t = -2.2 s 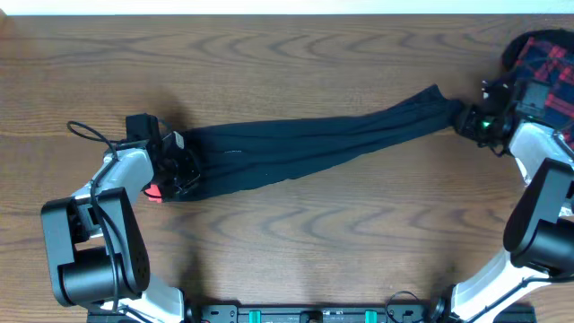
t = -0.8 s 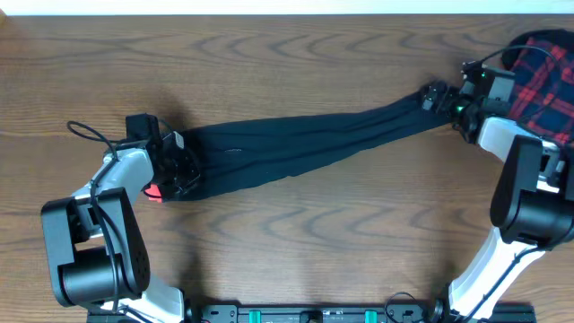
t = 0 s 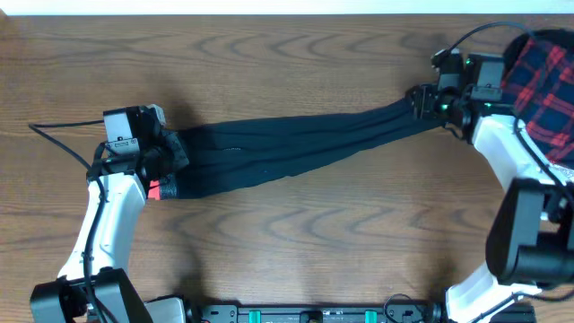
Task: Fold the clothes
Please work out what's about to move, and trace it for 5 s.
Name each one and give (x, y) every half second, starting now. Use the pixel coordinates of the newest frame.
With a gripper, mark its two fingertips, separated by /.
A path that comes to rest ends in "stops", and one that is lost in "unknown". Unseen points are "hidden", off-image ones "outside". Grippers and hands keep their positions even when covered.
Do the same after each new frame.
dark leggings with pink waistband: (285, 146) (285, 146) (289, 154) (294, 161) stops
robot's left gripper: (182, 149)/(185, 147) (205, 148)/(209, 147) (206, 148)/(210, 147) (211, 152)/(215, 151) (216, 167)/(220, 166) (192, 171)/(196, 170) (201, 166)/(205, 164) (216, 166)/(220, 164) stops
robot's right gripper: (406, 95)/(426, 95) (397, 114)/(421, 114) (428, 144)/(448, 150) (435, 156)/(455, 167) (449, 133)/(479, 145) (463, 151)/(498, 168) (482, 159)/(500, 169) (469, 165)/(488, 174) (465, 164)/(465, 164) (482, 142)/(490, 147) (476, 169)/(488, 177)

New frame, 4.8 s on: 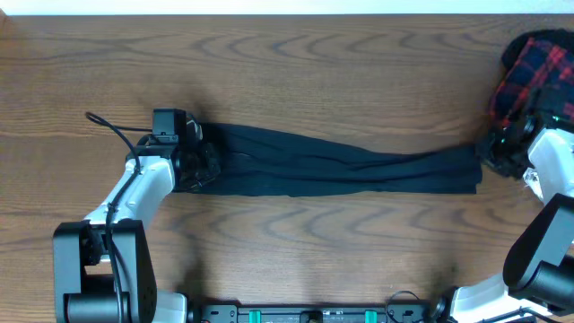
dark leggings with pink waistband: (292, 165) (292, 165) (292, 165) (292, 165) (292, 165) (292, 165) (292, 165) (307, 171) (311, 172) stops
robot's left gripper: (216, 168)/(220, 166) (217, 167)/(221, 166) (271, 149)/(278, 150) (321, 147)/(329, 150) (321, 151)/(329, 154) (321, 152)/(328, 155) (321, 152)/(328, 155) (320, 152)/(328, 155) (320, 152)/(328, 155) (314, 172)/(326, 176) (319, 188)/(326, 188)
robot's right gripper: (478, 159)/(489, 166) (490, 173)/(504, 184) (470, 173)/(486, 184) (466, 174)/(477, 182) (473, 171)/(486, 181) (474, 171)/(482, 178) (474, 179)/(475, 179) (495, 208)/(495, 208) (494, 211)/(503, 221) (484, 142)/(502, 150) (392, 141)/(395, 141)

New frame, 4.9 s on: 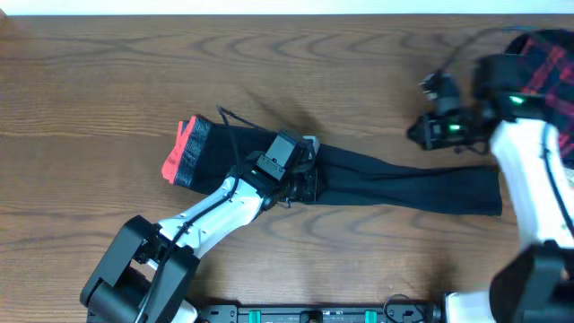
robot's right gripper: (404, 135)/(407, 135) (370, 159)/(372, 159) (372, 163)/(374, 163) (368, 167)/(370, 166) (367, 175)/(369, 175) (364, 170)/(367, 169) (374, 155)/(377, 155) (360, 163)/(364, 162) (332, 195)/(335, 193) (335, 184)/(337, 183) (346, 160)/(351, 159)

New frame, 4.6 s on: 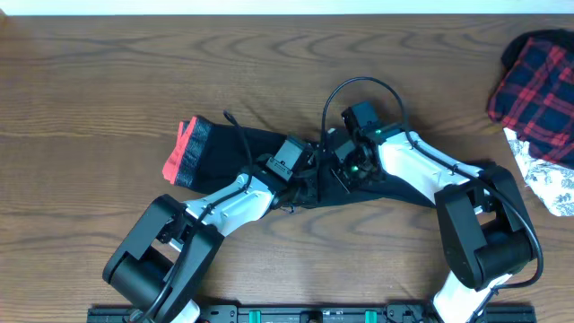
dark leggings with pink waistband: (310, 171) (313, 171) (315, 170) (318, 170) (319, 170) (314, 168) (313, 168) (310, 168) (302, 169) (294, 168) (287, 168)
robot's left gripper: (316, 193)/(323, 192) (316, 191)/(323, 191) (316, 191)/(323, 191) (315, 191)/(322, 191) (300, 175)/(307, 174) (300, 154)/(308, 154) (251, 138)/(259, 138) (246, 150)/(253, 150) (221, 147)/(228, 145) (203, 147)/(215, 145) (192, 152)/(215, 146)
robot's right gripper: (336, 181)/(338, 179) (349, 158)/(354, 157) (377, 149)/(382, 150) (393, 157)/(401, 158) (403, 158)/(417, 160) (409, 165)/(416, 165) (411, 189)/(417, 191) (418, 189)/(425, 191) (441, 189)/(448, 191) (454, 192)/(460, 195) (457, 195)/(462, 197)

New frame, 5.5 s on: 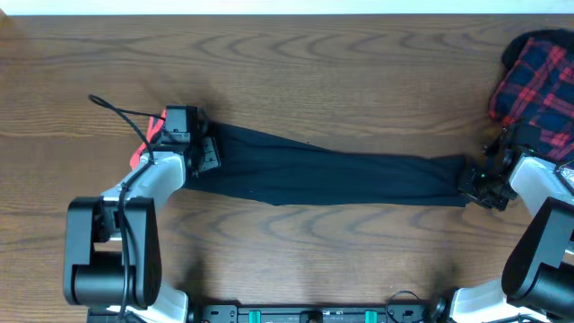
dark leggings with pink waistband: (287, 170) (287, 170) (287, 170) (287, 170) (287, 170) (287, 170) (287, 170) (308, 170) (341, 173) (351, 174) (344, 173)
robot's left gripper: (187, 157)/(211, 151) (178, 142)/(204, 135) (181, 169)/(207, 162) (190, 168)/(215, 161) stops
robot's right gripper: (462, 192)/(471, 197) (462, 177)/(477, 185) (462, 180)/(482, 191) (456, 187)/(478, 200) (448, 194)/(467, 207) (452, 197)/(454, 199) (447, 181)/(447, 181) (479, 181)/(479, 181) (528, 170)/(528, 170) (537, 150)/(537, 150) (455, 123)/(455, 123)

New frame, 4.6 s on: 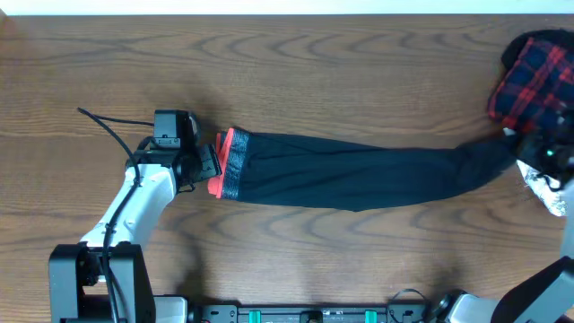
dark leggings with pink waistband: (352, 174) (341, 172) (331, 171) (322, 171) (320, 171) (319, 171) (319, 171) (313, 173) stops
robot's right gripper: (522, 141)/(522, 141) (431, 126)/(431, 126) (383, 145)/(383, 145) (353, 168)/(353, 168) (347, 181)/(351, 178) (351, 172)/(353, 171) (346, 175)/(346, 175) (330, 178)/(331, 178) (343, 145)/(345, 144) (364, 165)/(365, 164) (356, 184)/(356, 183)

